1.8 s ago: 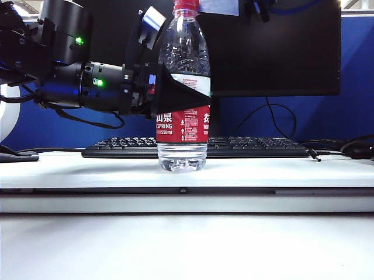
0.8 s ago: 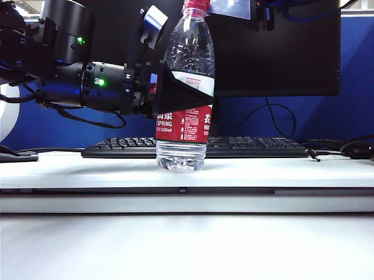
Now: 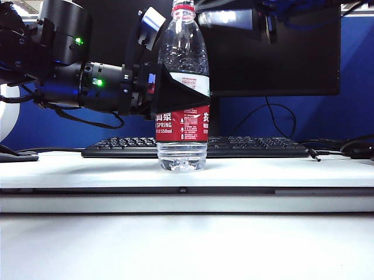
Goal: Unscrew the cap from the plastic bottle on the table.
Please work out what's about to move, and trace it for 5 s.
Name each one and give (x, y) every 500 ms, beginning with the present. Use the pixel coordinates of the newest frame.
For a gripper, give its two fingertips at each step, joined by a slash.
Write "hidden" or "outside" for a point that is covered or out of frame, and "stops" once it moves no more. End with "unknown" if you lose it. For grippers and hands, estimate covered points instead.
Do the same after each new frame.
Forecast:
red bottle cap: hidden hidden (340, 164) (332, 167) (325, 169) stops
robot's left gripper: (202, 108)/(212, 104) (202, 108)/(212, 104) (202, 108)/(212, 104) (201, 109)/(212, 104) (200, 109)/(211, 106) (196, 110)/(209, 107) (196, 110)/(209, 107) (191, 122)/(210, 118) (190, 113)/(214, 104) (191, 76)/(213, 58) (183, 36)/(204, 8)
robot's right gripper: (196, 1)/(201, 14) (198, 2)/(204, 17) (232, 23)/(238, 37) (267, 89)/(268, 89) (271, 80)/(272, 81) (273, 73)/(274, 74) stops

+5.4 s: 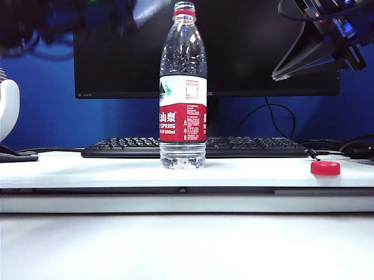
robot's right gripper: (273, 72)/(274, 73) (282, 26)/(283, 27) outside outside outside outside outside outside outside outside outside

